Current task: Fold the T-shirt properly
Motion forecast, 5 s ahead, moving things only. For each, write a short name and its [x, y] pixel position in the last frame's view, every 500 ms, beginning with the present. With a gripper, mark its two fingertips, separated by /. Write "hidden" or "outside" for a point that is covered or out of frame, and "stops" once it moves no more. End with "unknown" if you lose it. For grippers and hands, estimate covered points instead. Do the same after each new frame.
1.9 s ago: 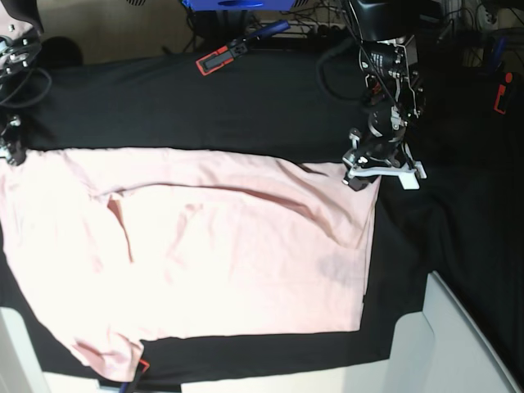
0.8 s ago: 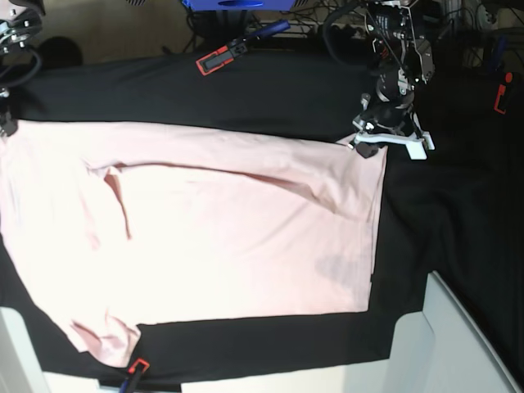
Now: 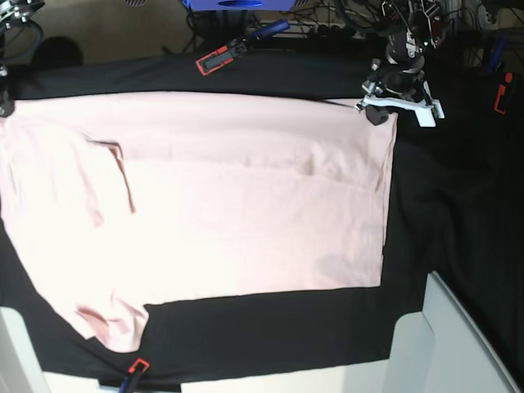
robot's left gripper: [372, 116]/[371, 117] [372, 107]/[371, 108] [414, 84]/[398, 98] [441, 102]/[423, 116] [416, 155]/[416, 155] [431, 201]/[431, 201] [422, 138]/[416, 141] [406, 106]/[389, 116] [409, 106]/[392, 115] stops
robot's right gripper: [12, 105]/[11, 105] [11, 102]/[11, 102] [20, 93]/[14, 85] outside [0, 171]/outside [12, 232]/[0, 231] outside [3, 127]/outside [17, 116]/[5, 95] [13, 120]/[2, 100] [11, 112]/[10, 109]

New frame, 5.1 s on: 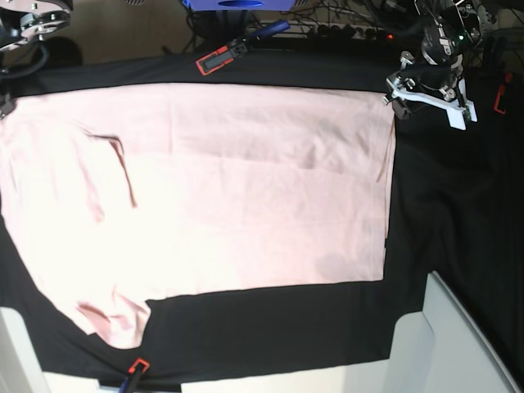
pale pink T-shirt: [183, 194] [183, 194] [183, 194] [183, 194] [183, 194] [185, 190] [188, 181] [190, 175] stops
robot's left gripper: [411, 101]/[394, 110] [403, 79]/[386, 89] [397, 86]/[382, 97] [394, 99]/[378, 110] [387, 104]/[384, 106] [385, 83]/[384, 83] [388, 71]/[387, 72] [404, 69]/[403, 69] [416, 56]/[404, 66] [460, 96]/[445, 105] [439, 188]/[421, 194]
robot's right gripper: [11, 111]/[11, 110] [11, 109]/[11, 108] [12, 107]/[11, 106] [12, 107]/[11, 106] [12, 107]/[11, 106] [11, 107]/[11, 106] [17, 96]/[17, 95] [7, 90]/[6, 89] [17, 86]/[8, 71] outside [9, 216]/outside

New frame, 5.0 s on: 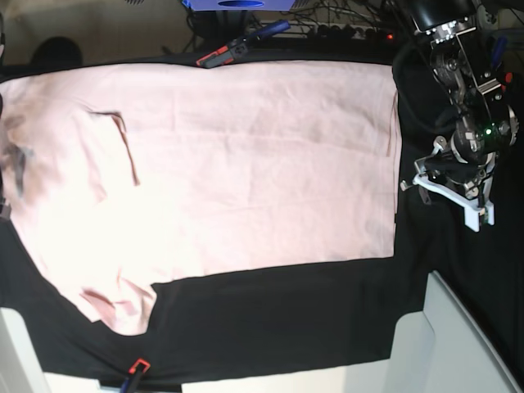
robot's left gripper: [439, 188]/[421, 194] [439, 180]/[422, 186] [466, 147]/[449, 154] [455, 159]/[433, 168] [422, 194]/[395, 209] [381, 205]/[352, 216] [368, 200]/[362, 203] [370, 196]/[365, 198] stops
robot's right gripper: [9, 216]/outside [35, 242]/[9, 235] [43, 215]/[15, 211] [57, 214]/[28, 211] [58, 215]/[29, 213] [37, 233]/[8, 229] [32, 244]/[3, 240] [47, 239]/[14, 234] [43, 218]/[24, 215] [34, 217]/[33, 217] [50, 228]/[29, 224]

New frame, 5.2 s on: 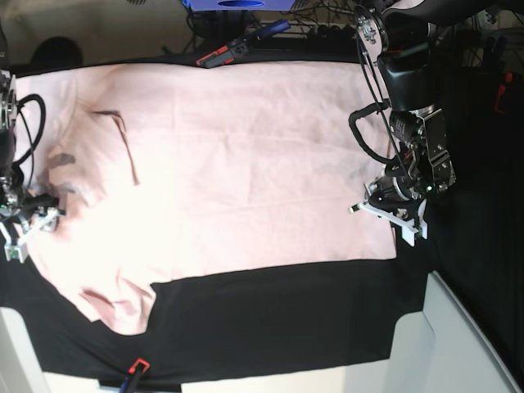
pale pink T-shirt: [189, 173] [189, 173] [187, 173] [188, 171] [188, 172] [188, 172] [188, 172] [184, 170] [180, 168] [180, 160] [188, 148]
robot's left gripper: [372, 195]/[367, 197] [372, 195]/[367, 197] [371, 201]/[370, 202] [381, 203]/[380, 204] [363, 203]/[362, 203] [366, 196]/[365, 197] [370, 197]/[369, 197] [370, 197]/[370, 197] [372, 204]/[371, 204] [377, 184]/[376, 184] [387, 140]/[386, 140]
robot's right gripper: [55, 223]/[33, 220] [50, 222]/[45, 221] [38, 227]/[38, 227] [40, 231]/[40, 231] [30, 231]/[30, 231] [45, 233]/[17, 225] [65, 225]/[37, 220] [49, 221]/[48, 221] [32, 230]/[31, 230] [33, 214]/[32, 214] [37, 175]/[37, 175]

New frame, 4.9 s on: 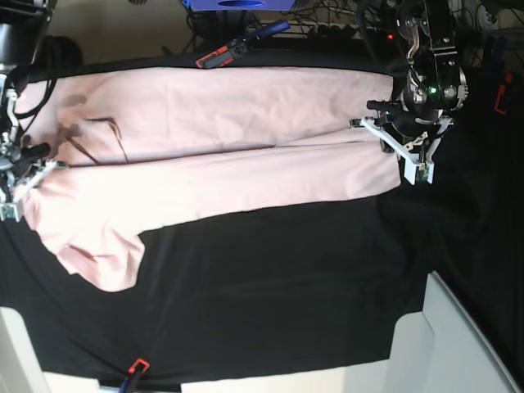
pale pink T-shirt: [187, 150] [192, 142] stops
robot's left gripper: [384, 143]/[383, 143] [391, 125]/[390, 125] [385, 123]/[384, 123] [401, 121]/[379, 120] [446, 151]/[414, 157] [432, 148]/[410, 162] [423, 153]/[402, 167] [419, 153]/[400, 169] [401, 170]/[386, 183] [387, 177]/[387, 178] [400, 168]/[391, 175]
robot's right gripper: [37, 181]/[36, 181] [49, 163]/[48, 163] [39, 156]/[37, 156] [40, 158]/[12, 154] [32, 179]/[4, 174] stops

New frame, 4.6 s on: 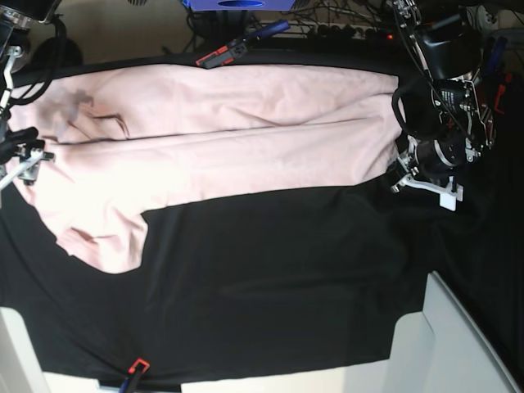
robot's left gripper: [387, 177]/[387, 178] [405, 157]/[391, 169] [416, 153]/[402, 168] [400, 166]/[385, 180] [389, 173]/[376, 187] [385, 176]/[384, 177] [399, 179]/[398, 180] [406, 187]/[405, 187] [411, 183]/[410, 184] stops
robot's right gripper: [32, 177]/[4, 173] [32, 178]/[4, 173] [32, 178]/[4, 173] [32, 177]/[5, 172] [32, 177]/[5, 172] [32, 177]/[4, 172] [32, 179]/[4, 174] [19, 217]/outside [61, 224]/[39, 222] [75, 216]/[50, 214] [78, 220]/[77, 220]

